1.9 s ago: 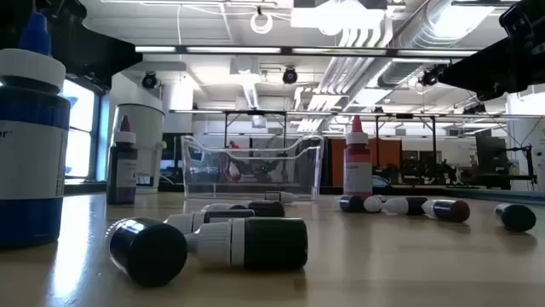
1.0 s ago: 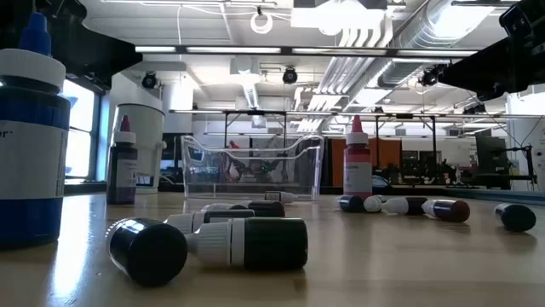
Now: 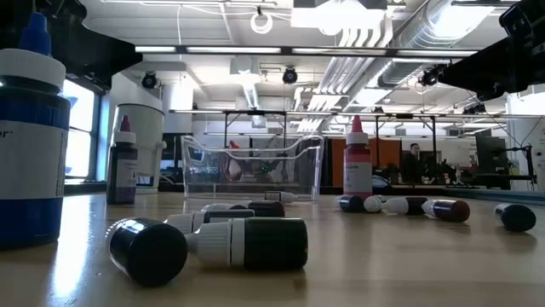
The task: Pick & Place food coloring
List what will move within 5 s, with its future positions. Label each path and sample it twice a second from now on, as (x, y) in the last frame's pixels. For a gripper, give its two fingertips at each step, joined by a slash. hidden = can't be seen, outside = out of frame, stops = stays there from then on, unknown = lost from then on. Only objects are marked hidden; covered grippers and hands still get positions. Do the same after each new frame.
purple food coloring bottle: (123, 163) (123, 163) (123, 163) (123, 163) (123, 163) (123, 163) (125, 163) (133, 152) (161, 99) (192, 77) (215, 125)
robot's left gripper: (141, 54)/(134, 46) (141, 54)/(134, 46) (141, 54)/(134, 46) (141, 54)/(134, 46) (140, 48)/(132, 39) (134, 103)/(127, 93) (138, 136)/(134, 131) (141, 133)/(140, 131) (163, 61)/(162, 58) (196, 41)/(197, 39) (229, 113)/(231, 113)
robot's right gripper: (443, 73)/(439, 77) (443, 73)/(439, 77) (443, 73)/(439, 77) (443, 73)/(439, 77) (443, 73)/(439, 76) (443, 73)/(439, 76) (443, 70)/(439, 74) (443, 70)/(439, 74) (443, 70)/(439, 74) (440, 52)/(436, 58) (453, 29)/(445, 35)

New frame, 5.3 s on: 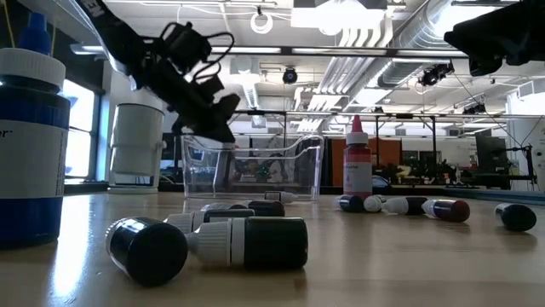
robot's left gripper: (234, 142)/(236, 142) (231, 145)/(235, 145) (234, 117)/(239, 116) (211, 53)/(210, 47) (204, 60)/(201, 53) (198, 38)/(191, 30) (148, 9)/outside (137, 16)/(125, 1) (157, 26)/(148, 12) (154, 29)/(133, 0) (88, 74)/(61, 43)
robot's right gripper: (453, 29)/(445, 34) (454, 29)/(446, 34) (455, 27)/(447, 33) outside outside outside outside outside (362, 8)/(363, 10) (351, 22)/(350, 30) (333, 49)/(334, 58)

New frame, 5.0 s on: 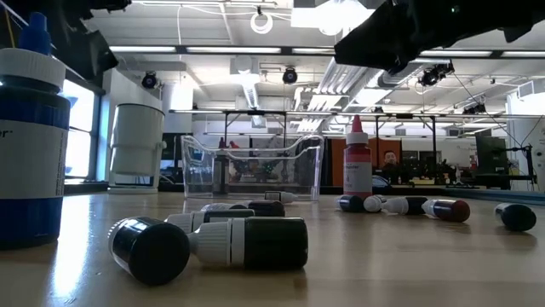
black food coloring bottle: hidden hidden hidden hidden hidden (204, 65) (213, 146) (215, 166) stops
robot's left gripper: (88, 74)/(61, 43) (24, 109)/outside (19, 138)/outside (24, 137)/outside (48, 122)/(31, 112) (201, 52)/(200, 43) (213, 135)/(216, 135) (214, 153)/(218, 155) (214, 153)/(217, 155) (213, 152)/(217, 155) (203, 135)/(206, 139)
robot's right gripper: (333, 49)/(334, 58) (334, 45)/(333, 54) (334, 44)/(333, 53) (334, 42)/(332, 52) (333, 38)/(331, 47) (324, 30)/(327, 39) (325, 51)/(329, 58) stops

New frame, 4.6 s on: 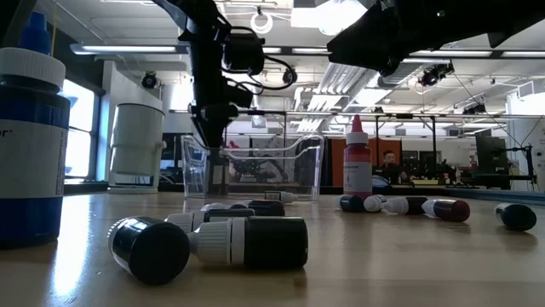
red food coloring bottle: (358, 163) (358, 163) (358, 163) (358, 163) (356, 163) (351, 162) (323, 145) (261, 99) (226, 112) (209, 164) (211, 165)
small blue dropper bottle with white cap: (352, 204) (352, 204) (352, 204) (352, 204) (351, 204) (348, 204) (355, 205) (382, 206) (386, 207) (374, 207) (374, 207)
robot's left gripper: (212, 151)/(217, 155) (205, 123)/(209, 126) (212, 48)/(216, 45) (170, 13)/(170, 4) (161, 52)/(157, 41) (164, 49)/(160, 38) (166, 47)/(162, 36) (172, 44)/(170, 33) (147, 20)/(146, 12) (143, 27)/(142, 20) (143, 27)/(142, 20)
robot's right gripper: (326, 49)/(327, 58) (326, 49)/(327, 57) (334, 51)/(330, 63) (350, 91)/(345, 98) (357, 133)/(353, 136) (346, 148)/(345, 151) (321, 90)/(319, 99) (259, 31)/(263, 37) (208, 115)/(215, 116) (207, 146)/(215, 146) (208, 146)/(215, 147)

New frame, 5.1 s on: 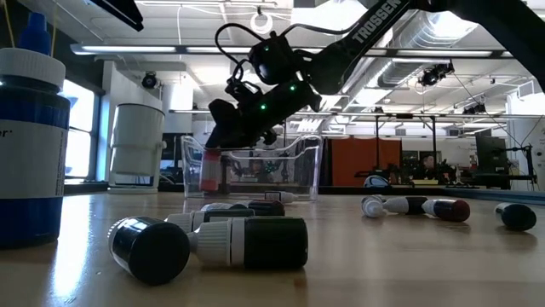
robot's left gripper: (143, 27)/(142, 20) (143, 27)/(143, 19) (141, 28)/(140, 19) (142, 27)/(141, 19) (140, 28)/(139, 19) (140, 28)/(139, 19) (140, 28)/(138, 19) (140, 28)/(138, 19) (139, 28)/(137, 19) (140, 27)/(138, 18) outside
robot's right gripper: (208, 146)/(215, 147) (204, 146)/(211, 147) (204, 139)/(211, 140) (201, 141)/(212, 142) (201, 141)/(208, 142) (195, 128)/(199, 130) (204, 139)/(210, 139) (198, 142)/(204, 140) (203, 143)/(206, 142) (206, 145)/(208, 143) (204, 151)/(206, 149)

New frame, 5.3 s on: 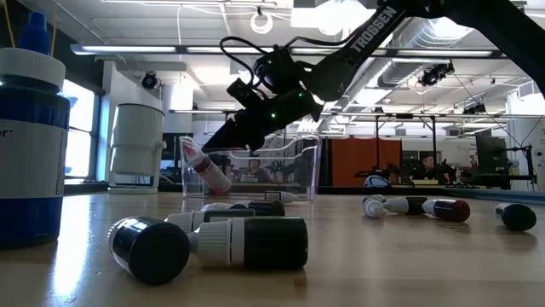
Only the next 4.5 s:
red food coloring bottle: (208, 169) (209, 170) (218, 186) (220, 186) stops
robot's left gripper: outside outside outside outside outside (224, 78)/(235, 73) (229, 145)/(240, 140) (217, 166)/(229, 165) (211, 183)/(222, 184) (212, 184)/(221, 185)
robot's right gripper: (206, 155)/(208, 152) (206, 134)/(207, 131) (212, 169)/(210, 166) (220, 170)/(218, 165) (244, 55)/(244, 51) outside (362, 76)/(365, 79) (349, 82)/(352, 85) stops

